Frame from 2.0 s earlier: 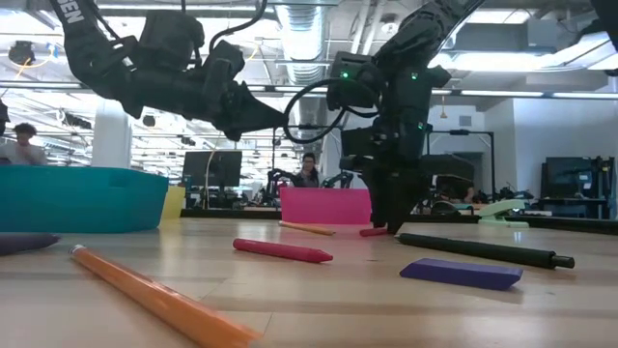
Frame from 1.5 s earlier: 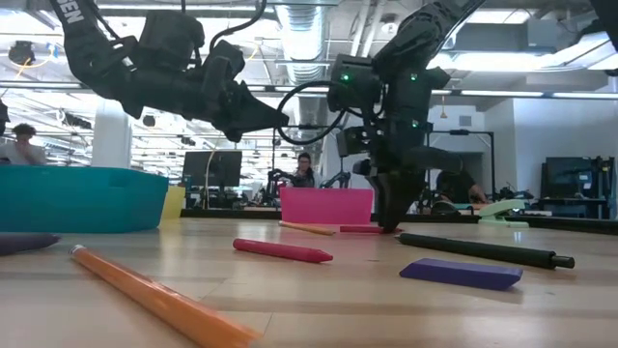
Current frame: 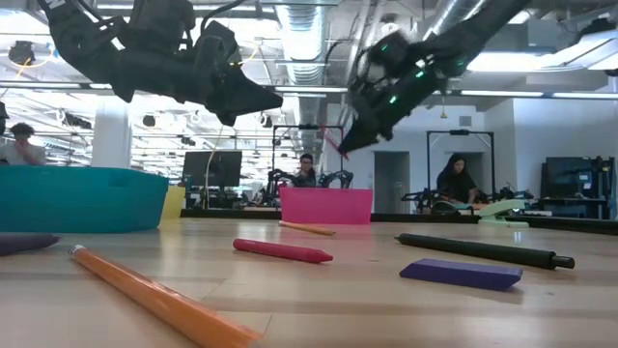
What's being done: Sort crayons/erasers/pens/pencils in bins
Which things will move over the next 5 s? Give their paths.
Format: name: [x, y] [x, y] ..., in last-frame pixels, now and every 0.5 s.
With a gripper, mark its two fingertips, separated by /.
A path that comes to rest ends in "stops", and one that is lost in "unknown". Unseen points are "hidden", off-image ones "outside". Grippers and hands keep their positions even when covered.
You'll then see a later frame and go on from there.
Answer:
robot's left gripper: [282, 102]/[282, 102] [282, 102]/[282, 102] [282, 103]/[282, 103] [281, 106]/[281, 106] [278, 116]/[278, 116] [264, 138]/[264, 138] [256, 113]/[256, 113] [307, 150]/[312, 146] [311, 160]/[314, 160] [293, 117]/[293, 117] [263, 58]/[263, 58]
robot's right gripper: [337, 150]/[339, 150] [339, 196]/[340, 196] [338, 202]/[339, 201] [344, 198]/[345, 197] [358, 148]/[358, 148] [376, 144]/[376, 144] [373, 138]/[373, 138] [375, 139]/[375, 139] [391, 158]/[391, 158] [388, 152]/[388, 152] [360, 141]/[360, 141]

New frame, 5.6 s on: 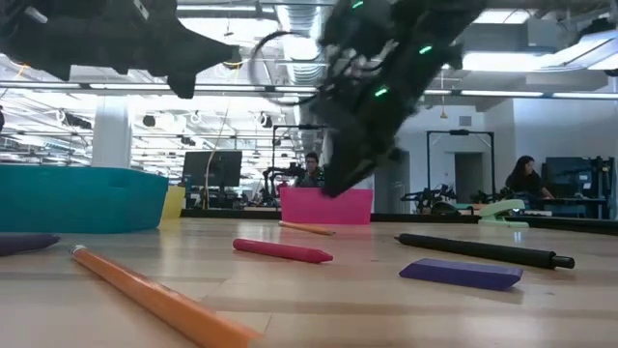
orange pencil: [307, 228] [309, 228] [312, 228] [310, 227] [310, 227] [306, 227] [304, 227] [306, 227] [309, 227] [309, 226] [310, 202]
robot's left gripper: [232, 52]/[232, 52] [230, 65]/[230, 65] [230, 68]/[230, 68] [229, 67]/[229, 67] [230, 73]/[227, 64] [231, 82]/[227, 61] [228, 91]/[223, 66] stops
robot's right gripper: [322, 195]/[329, 196] [306, 229]/[320, 227] [325, 241]/[331, 239] [329, 243]/[331, 242] [320, 239]/[321, 239] [307, 230]/[309, 230] [307, 231]/[311, 230] [321, 233]/[335, 231] [332, 236]/[340, 235] [327, 230]/[328, 230] [322, 207]/[324, 207]

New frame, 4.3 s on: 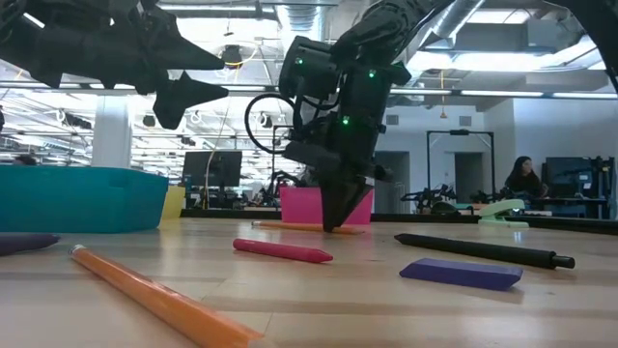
orange pencil: [309, 227] [309, 225] [310, 167] [225, 184] [133, 230] [127, 230] stops
robot's left gripper: [228, 91]/[224, 67] [228, 91]/[224, 66] [229, 90]/[225, 66] [231, 83]/[230, 56] [234, 83]/[232, 57] [226, 103]/[226, 101] [202, 168]/[202, 168] [194, 197]/[194, 197] [188, 214]/[188, 214] [176, 212]/[176, 212] [174, 212]/[174, 212]
robot's right gripper: [330, 235]/[333, 235] [327, 228]/[328, 228] [329, 161]/[330, 161] [307, 119]/[307, 119] [307, 126]/[308, 126] [353, 165]/[353, 165] [364, 172]/[364, 172] [365, 143]/[365, 143] stops

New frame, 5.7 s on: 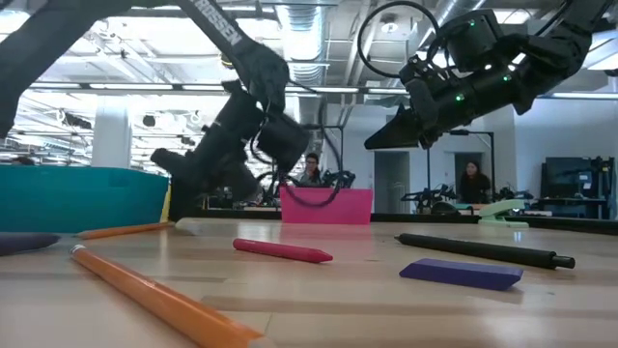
orange pencil: [124, 230] [123, 230] [123, 230] [125, 230] [135, 230] [138, 230] [138, 230] [137, 230] [159, 224] [181, 218] [203, 181]
teal plastic bin: [77, 199] [77, 199] [77, 199] [74, 199] [74, 199] [74, 199] [74, 199] [74, 199] [87, 199] [100, 199] [105, 199]
robot's left gripper: [170, 220]/[170, 220] [193, 221]/[193, 221] [178, 213]/[178, 213] [163, 222]/[163, 222] [219, 221]/[219, 221] [234, 181]/[234, 181] [217, 211]/[220, 210] [197, 231]/[202, 232] [201, 237]/[201, 237] [237, 223]/[237, 223] [267, 182]/[267, 181]

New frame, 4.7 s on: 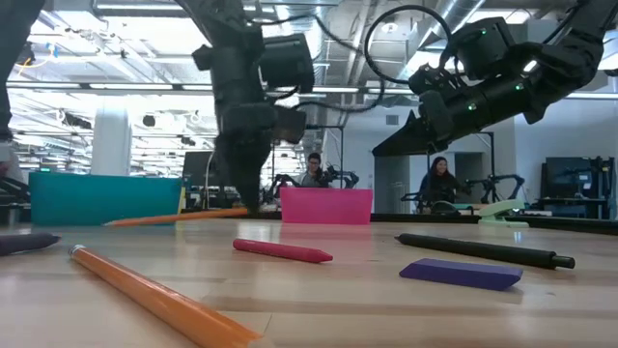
orange pencil: [190, 216] [211, 158] [154, 150] [133, 171] hidden hidden hidden hidden hidden hidden hidden
robot's left gripper: [252, 211]/[252, 211] [269, 146]/[269, 146] [206, 135]/[206, 135] [177, 164]/[177, 164] [160, 182]/[161, 182] [150, 183]/[154, 184] [159, 181]/[160, 181] [154, 181]/[154, 181] [132, 176]/[132, 176] [114, 174]/[114, 174] [46, 172]/[46, 172]

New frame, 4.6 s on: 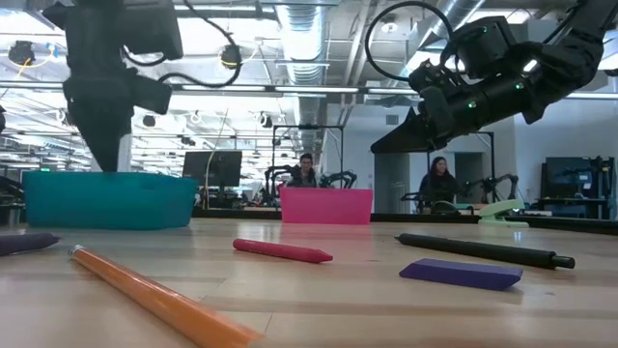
teal plastic bin: [110, 200] [96, 200] [87, 200] stops
black pen: [485, 250] [485, 250] [485, 250] [485, 250] [485, 250] [485, 250] [485, 250] [476, 242] [431, 203] [365, 157] [295, 156]
robot's left gripper: [111, 177]/[111, 177] [39, 171]/[39, 171] [33, 170]/[33, 170] [197, 117]/[197, 117] [252, 82]/[252, 82] [249, 97]/[249, 97] [245, 104]/[245, 104] [239, 101]/[239, 101] [237, 105]/[237, 105] [234, 124]/[233, 121] [236, 107]/[236, 102]
robot's right gripper: [372, 147]/[372, 147] [372, 147]/[372, 147] [372, 147]/[372, 147] [364, 142]/[364, 142] [387, 156]/[387, 156] [470, 151]/[475, 154] [484, 203]/[510, 205] [444, 253]/[468, 248] [435, 248]/[437, 247] [350, 155]/[352, 156] [286, 150]/[288, 151]

